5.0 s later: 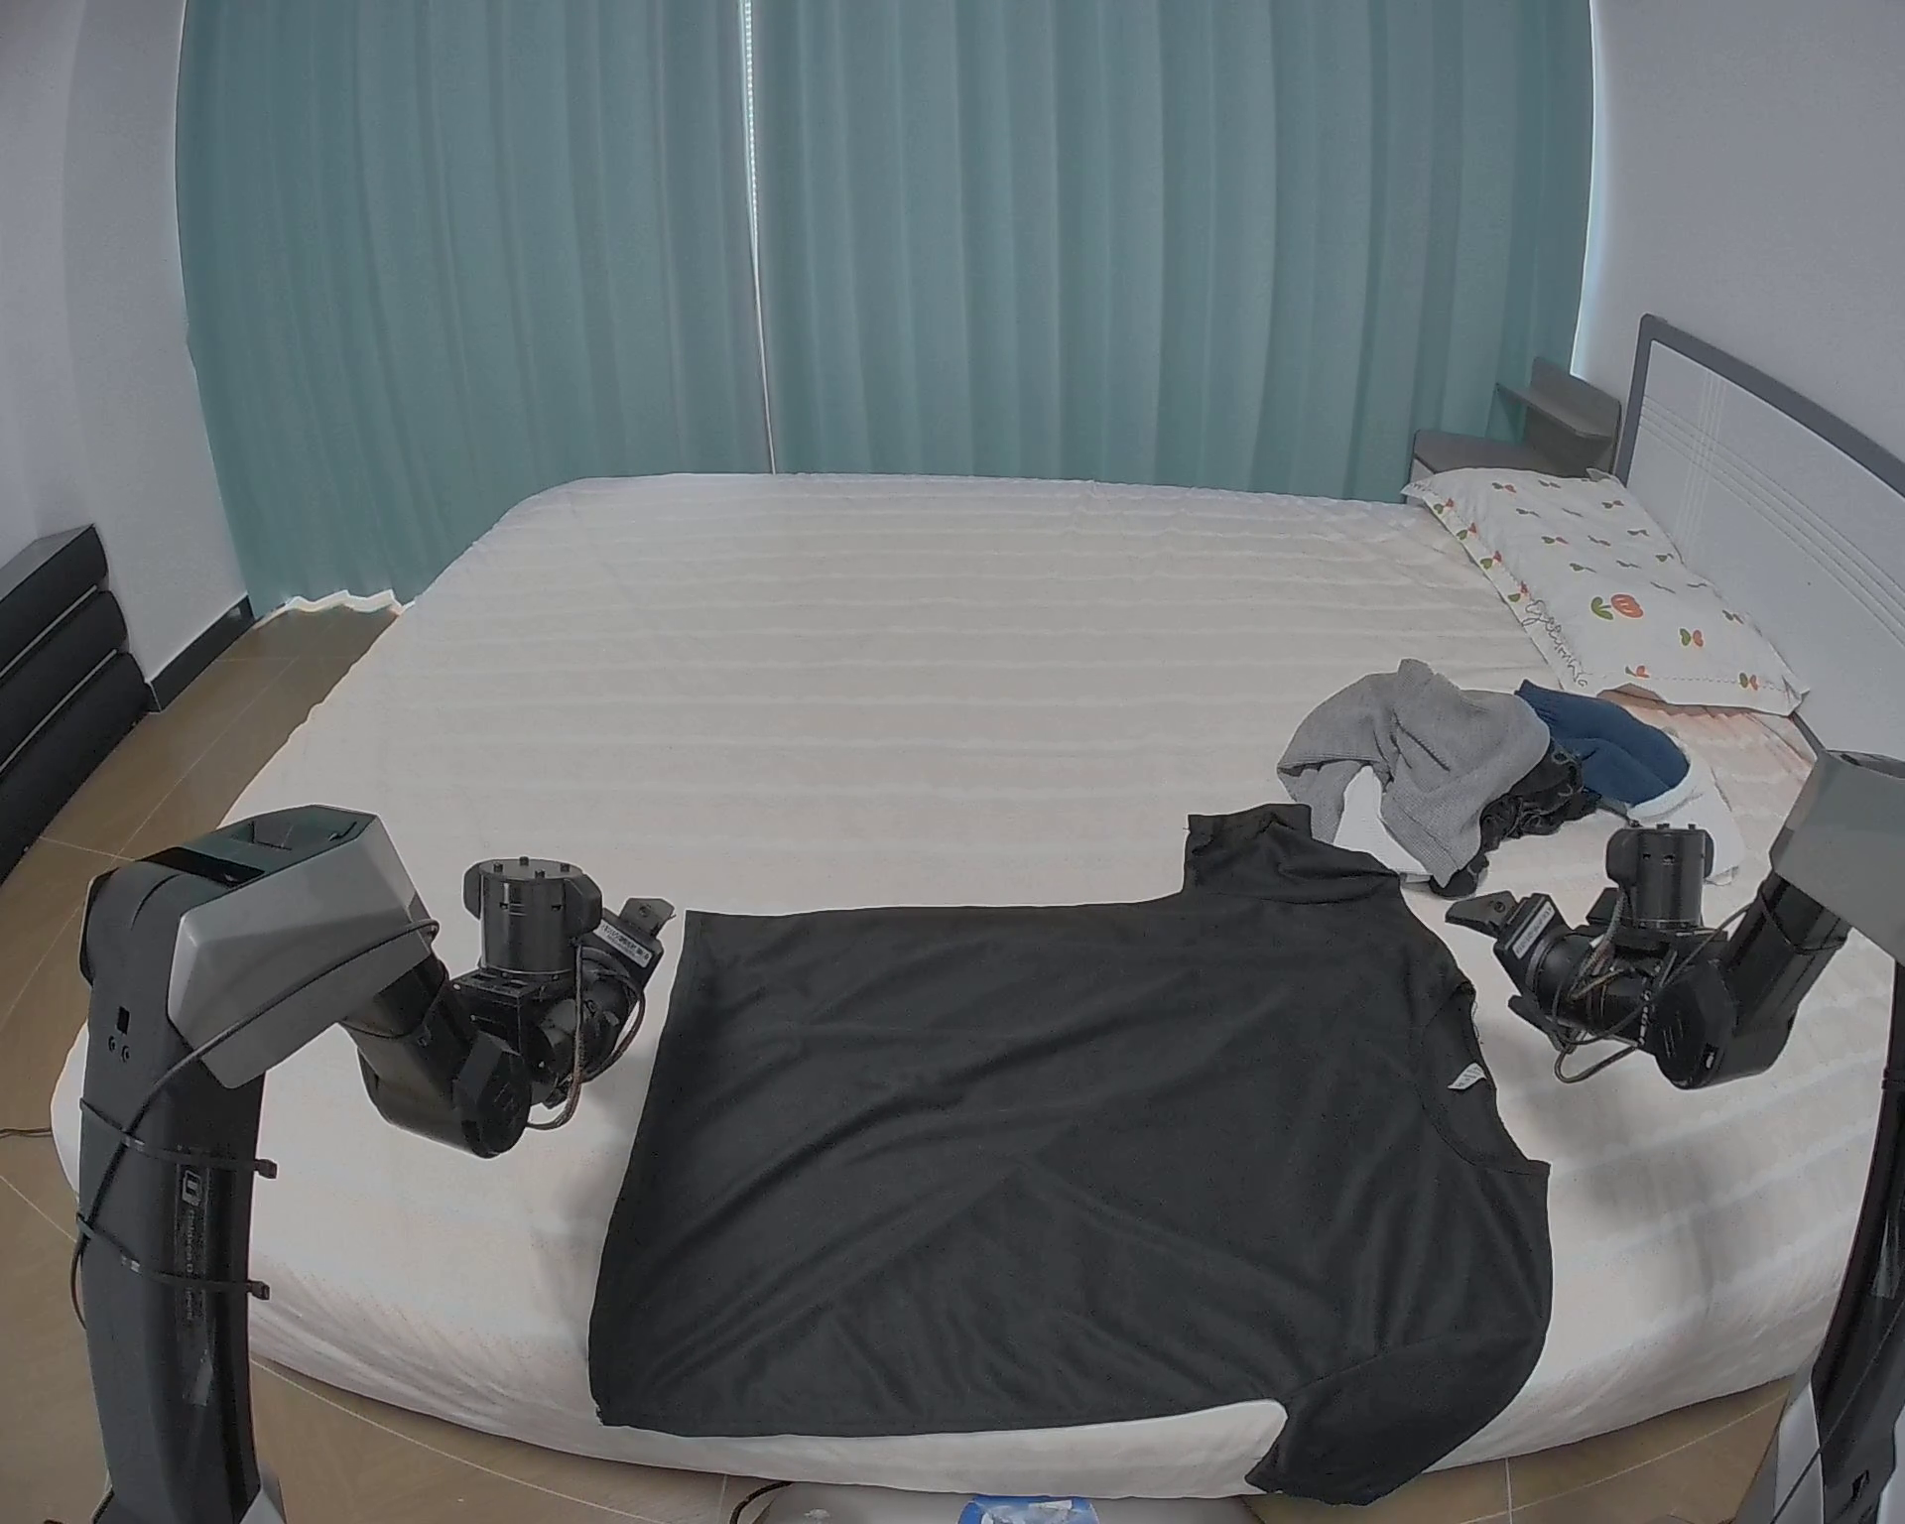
black T-shirt: [1092, 1161] [1092, 1118] [1092, 1089] [1072, 1086] [1036, 1096] stops
robot's left gripper: [610, 1016]/[666, 914] [638, 1115]/[704, 1012] [644, 1156]/[713, 1054] [637, 1165]/[713, 1068] [553, 1243]/[663, 1199] [510, 1288]/[625, 1267] [532, 1285]/[651, 1284] [542, 1298]/[663, 1305] [569, 1305]/[628, 1310] [578, 1304]/[585, 1304] [563, 1244]/[569, 1243]
robot's right gripper: [1461, 902]/[1519, 988] [1481, 968]/[1536, 1049] [1478, 1018]/[1534, 1093] [1474, 1027]/[1531, 1101] [1469, 1036]/[1527, 1109] [1464, 1045]/[1524, 1116] [1461, 1047]/[1521, 1117] [1459, 1047]/[1518, 1118] [1459, 1048]/[1518, 1119] [1453, 1067]/[1518, 1130] [1418, 1119]/[1491, 1170]

